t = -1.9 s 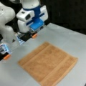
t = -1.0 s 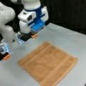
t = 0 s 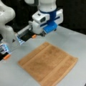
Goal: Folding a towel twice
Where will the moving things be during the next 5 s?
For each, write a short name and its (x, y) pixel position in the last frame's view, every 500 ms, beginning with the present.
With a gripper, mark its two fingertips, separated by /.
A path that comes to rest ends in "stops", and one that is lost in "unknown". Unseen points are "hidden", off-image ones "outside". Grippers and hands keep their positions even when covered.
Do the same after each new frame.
gripper: (44, 36)/(54, 31) (50, 38)/(61, 34) (57, 43)/(67, 39) (60, 46)/(70, 43) (66, 50)/(76, 46) (70, 52)/(81, 50) (69, 53)/(81, 53) (69, 54)/(80, 54) (71, 56)/(82, 55) (71, 59)/(82, 58) (70, 60)/(81, 59)

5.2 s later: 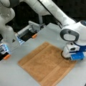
brown towel: (48, 63) (48, 63) (48, 63) (48, 63) (48, 63) (47, 63) (47, 63) (45, 63) (44, 62) (43, 61) (42, 61)
gripper: (70, 60)/(81, 59) (70, 60)/(81, 59) (70, 60)/(81, 59) (72, 60)/(81, 59) (75, 59)/(78, 59) (76, 58)/(76, 58) (71, 52)/(72, 52) (68, 49)/(69, 49) (63, 44)/(64, 44) (59, 43)/(60, 43) (56, 41)/(57, 41)

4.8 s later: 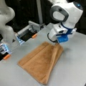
brown towel: (42, 61) (42, 60) (41, 59) (40, 59) (40, 58) (39, 57) (39, 57) (38, 57) (38, 57) (38, 57) (38, 56)
gripper: (58, 42)/(58, 42) (55, 40)/(56, 40) (53, 38)/(54, 38) (51, 37)/(51, 37) (50, 37)/(51, 37) (51, 36)/(51, 36) (48, 36)/(48, 36) (44, 40)/(45, 40) (43, 42)/(49, 40) (42, 40)/(50, 36) (39, 36)/(48, 33)

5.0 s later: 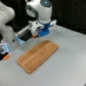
gripper: (39, 36)/(48, 33) (40, 36)/(49, 33) (43, 37)/(52, 35) (47, 40)/(56, 37) (52, 43)/(61, 41) (54, 46)/(63, 45) (53, 47)/(62, 45) (51, 47)/(61, 46) (51, 48)/(60, 47) (52, 48)/(60, 47) (55, 48)/(56, 48)

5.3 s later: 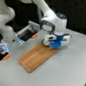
brown towel: (38, 56) (37, 56) (35, 57) (33, 59) (32, 60) (30, 61) (29, 63) (29, 64) (29, 64) (29, 63) (29, 63)
gripper: (55, 47)/(56, 47) (52, 42)/(52, 42) (46, 43)/(47, 43) (41, 45)/(41, 45) (36, 47)/(37, 47) (29, 54)/(30, 53) (28, 61)/(28, 60) (26, 67)/(27, 66) (25, 68)/(26, 66) (22, 70)/(29, 63) (21, 68)/(28, 60)

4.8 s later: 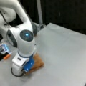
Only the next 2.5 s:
gripper: (22, 70)/(29, 61) (20, 66)/(27, 58) (18, 62)/(27, 55) (22, 55)/(30, 48) (30, 50)/(39, 43) (37, 44)/(45, 37)

